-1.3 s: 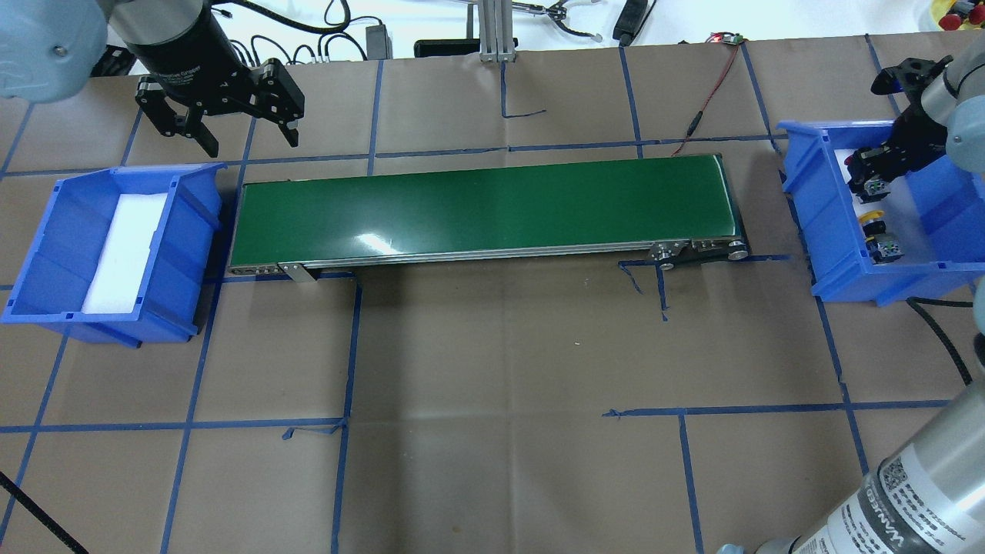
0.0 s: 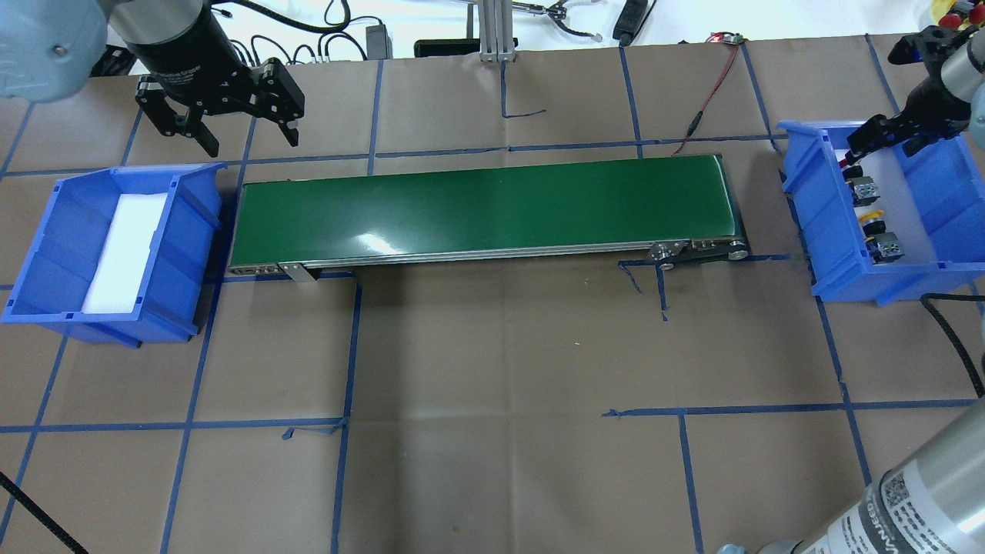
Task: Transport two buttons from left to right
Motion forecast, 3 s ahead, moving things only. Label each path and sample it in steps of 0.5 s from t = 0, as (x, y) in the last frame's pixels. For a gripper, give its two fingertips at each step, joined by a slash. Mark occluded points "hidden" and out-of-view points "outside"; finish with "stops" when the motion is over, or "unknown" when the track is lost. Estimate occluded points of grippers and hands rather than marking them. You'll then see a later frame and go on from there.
robot's right gripper: (874, 133)/(933, 123) (826, 116)/(889, 102) (733, 118)/(806, 118) (699, 146)/(783, 152) (692, 162)/(780, 168) stops

